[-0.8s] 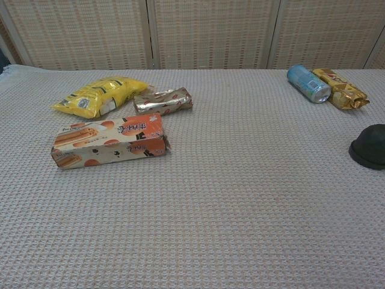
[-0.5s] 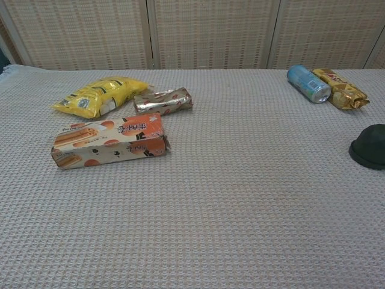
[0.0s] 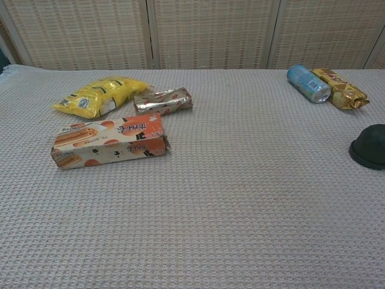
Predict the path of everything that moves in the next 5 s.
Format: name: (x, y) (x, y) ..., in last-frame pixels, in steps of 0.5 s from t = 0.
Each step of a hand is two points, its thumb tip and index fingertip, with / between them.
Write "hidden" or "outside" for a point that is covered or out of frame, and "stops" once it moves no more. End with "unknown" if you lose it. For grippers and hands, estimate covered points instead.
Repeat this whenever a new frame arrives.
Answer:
black dice cup cover: (373, 144) (373, 144) (373, 144) (373, 144) (373, 144) (377, 136) (366, 112) (357, 96) hidden (365, 92) (369, 119)
black dice cup tray: (371, 154) (371, 154) (371, 154) (371, 154) (371, 154) (374, 147) (357, 122) (357, 109) (380, 115) (353, 103) (362, 130)
black robot hand: outside outside (384, 141)/(371, 111) (384, 150)/(367, 119) (382, 159)/(360, 133) (383, 155)/(362, 130) (365, 135)/(346, 104) (351, 122)/(333, 85) outside (360, 117)/(345, 84) (370, 140)/(354, 111)

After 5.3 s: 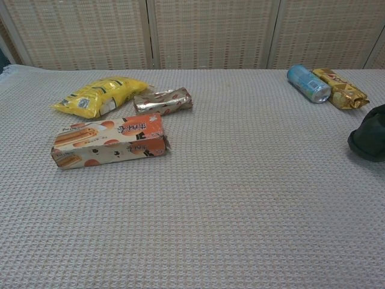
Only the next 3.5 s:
black dice cup cover: (372, 135) (367, 140) (366, 144) (366, 143) (366, 143) (365, 141) (367, 132) hidden
black dice cup tray: (368, 146) (363, 151) (363, 154) (363, 153) (363, 153) (363, 152) stops
black robot hand: (377, 154)/(360, 127) (372, 160)/(354, 131) (377, 161)/(353, 135) (381, 151)/(353, 120) (384, 140)/(354, 118) (384, 134)/(359, 123) (384, 122)/(365, 113) outside

